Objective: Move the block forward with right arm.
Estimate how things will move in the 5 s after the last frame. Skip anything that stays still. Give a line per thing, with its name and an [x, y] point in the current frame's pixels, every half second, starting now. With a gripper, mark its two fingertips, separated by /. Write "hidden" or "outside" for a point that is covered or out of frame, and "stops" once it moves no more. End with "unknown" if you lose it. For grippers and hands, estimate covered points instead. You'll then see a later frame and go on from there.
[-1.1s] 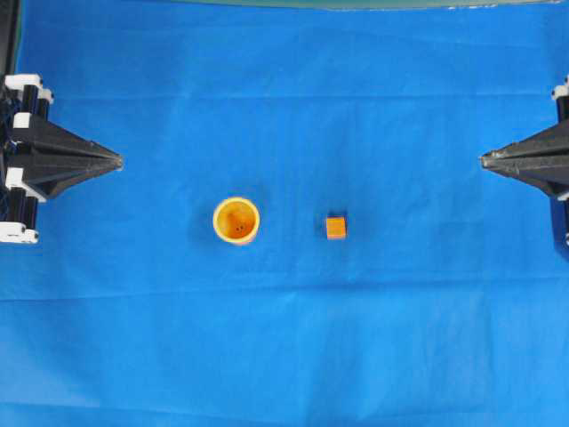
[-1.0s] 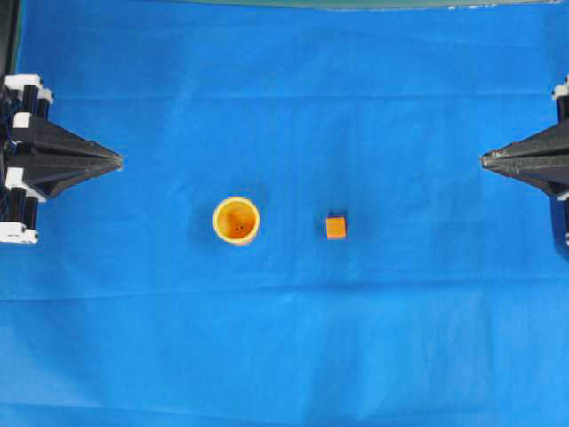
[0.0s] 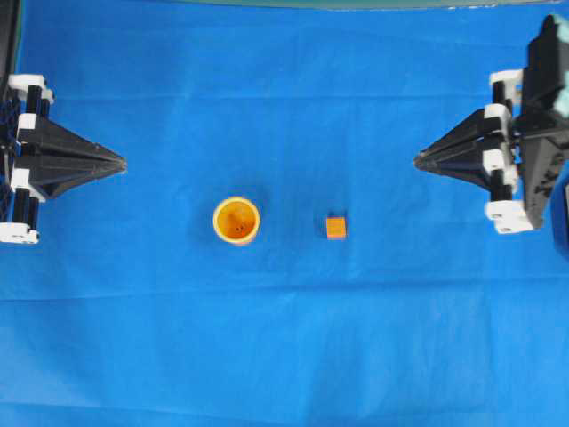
small orange block: [336, 228] [336, 228] [336, 228] [336, 228] [336, 228] [336, 228] [336, 228] hidden hidden hidden [399, 327]
robot's right gripper: [399, 179]/[400, 159] [353, 204]/[358, 156] [317, 237]/[316, 189] [317, 251]/[316, 201] [318, 261]/[315, 212] [315, 262]/[313, 216] [318, 260]/[316, 222] [333, 252]/[330, 209] [347, 250]/[343, 202] [366, 305]/[355, 252] [382, 370]/[364, 315]

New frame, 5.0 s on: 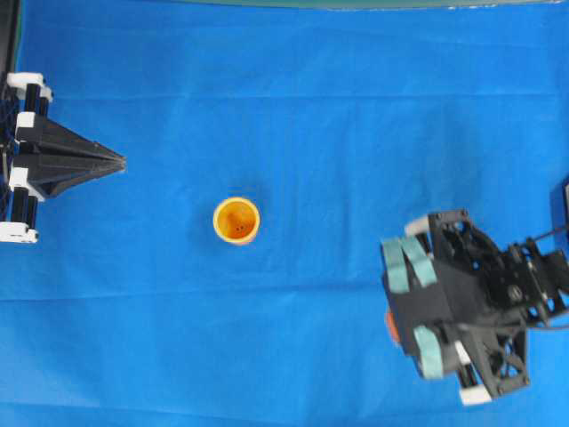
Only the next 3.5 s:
small orange block: [399, 326] [407, 374] hidden hidden hidden hidden hidden hidden
robot's left gripper: [104, 174]/[103, 185] [104, 174]/[103, 185] [103, 174]/[103, 185] [103, 174]/[103, 184] [103, 174]/[102, 184] [103, 174]/[102, 184] [102, 173]/[101, 183] [88, 169]/[88, 180]
robot's right gripper: [382, 369]/[364, 314] outside/[375, 400] outside outside outside outside outside outside

